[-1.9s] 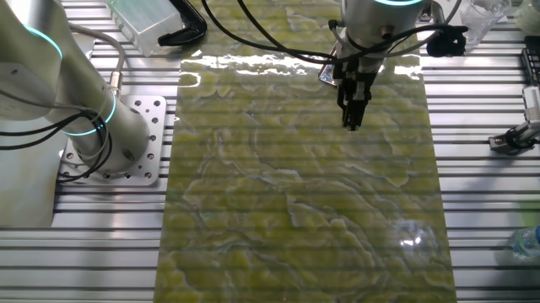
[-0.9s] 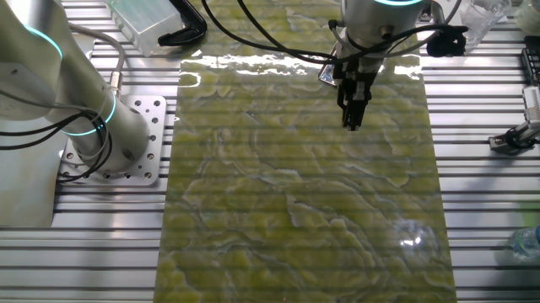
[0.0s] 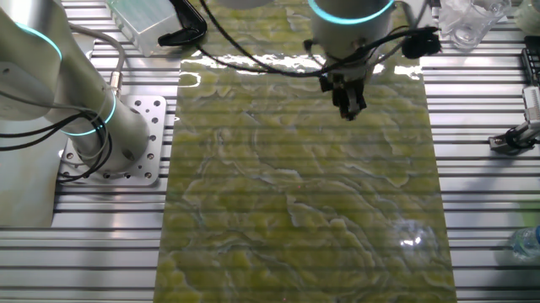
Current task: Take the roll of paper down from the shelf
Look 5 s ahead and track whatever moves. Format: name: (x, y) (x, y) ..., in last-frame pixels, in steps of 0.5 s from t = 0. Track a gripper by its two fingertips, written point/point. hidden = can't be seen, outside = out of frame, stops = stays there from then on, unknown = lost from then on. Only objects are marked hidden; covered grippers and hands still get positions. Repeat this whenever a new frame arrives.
gripper: (340, 93)/(347, 118) (344, 104)/(345, 107) (344, 106)/(344, 106) (344, 106)/(344, 106) (346, 105)/(346, 105) (356, 98)/(356, 98) (375, 82)/(375, 82) (390, 53)/(390, 53) (394, 37)/(394, 37) stops

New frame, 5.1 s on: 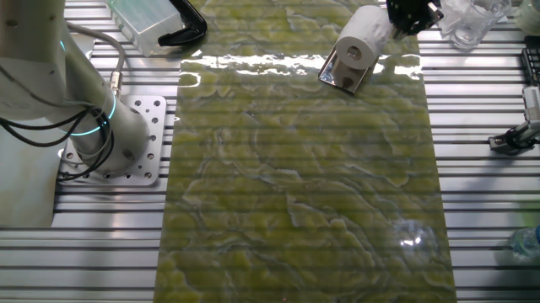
gripper: (395, 39)/(396, 40) (391, 36)/(400, 43) (384, 29)/(398, 38) (373, 20)/(408, 40) (372, 18)/(412, 39) (360, 9)/(401, 26) (348, 12)/(386, 32) (346, 19)/(385, 35) (355, 15)/(393, 32) (355, 16)/(393, 35) (351, 12)/(388, 31)

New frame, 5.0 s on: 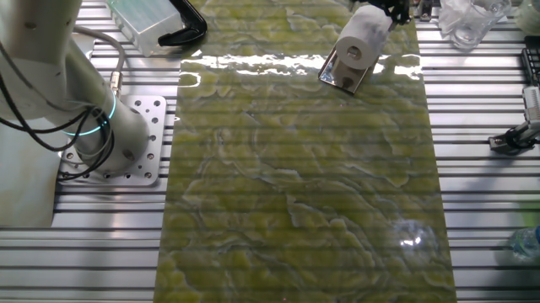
gripper: (351, 12)/(388, 31) (349, 18)/(387, 34) (348, 21)/(385, 38) (345, 29)/(383, 45) (347, 28)/(383, 45) (346, 29)/(383, 47) (347, 31)/(380, 46) (353, 32)/(377, 43) (354, 32)/(377, 44) (349, 34)/(373, 46) (343, 39)/(368, 50)

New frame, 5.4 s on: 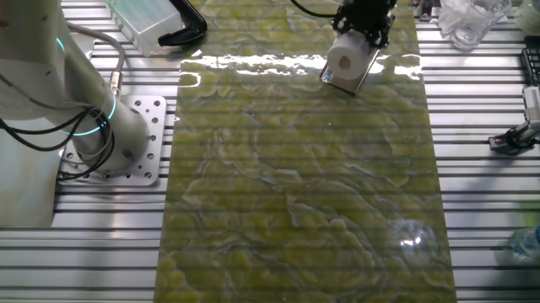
white paper roll: (354, 47) (349, 56) (344, 65) (337, 75) (329, 84) (323, 91) (325, 97) (343, 107) stops
gripper: (341, 44)/(365, 55) (335, 52)/(360, 63) (330, 61)/(356, 72) (323, 69)/(349, 78) (315, 77)/(341, 87) (312, 83)/(337, 98) (319, 84)/(337, 106) (337, 92)/(345, 118) (350, 94)/(353, 120) (340, 97)/(341, 123) (341, 96)/(342, 121)

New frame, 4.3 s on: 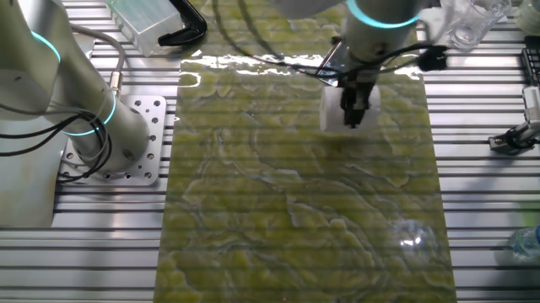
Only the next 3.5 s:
gripper: (346, 96)/(348, 122) (342, 97)/(343, 123) (340, 97)/(341, 122) (340, 96)/(342, 122) (341, 89)/(343, 126) (345, 91)/(349, 123) (353, 79)/(360, 113) (364, 78)/(368, 101)

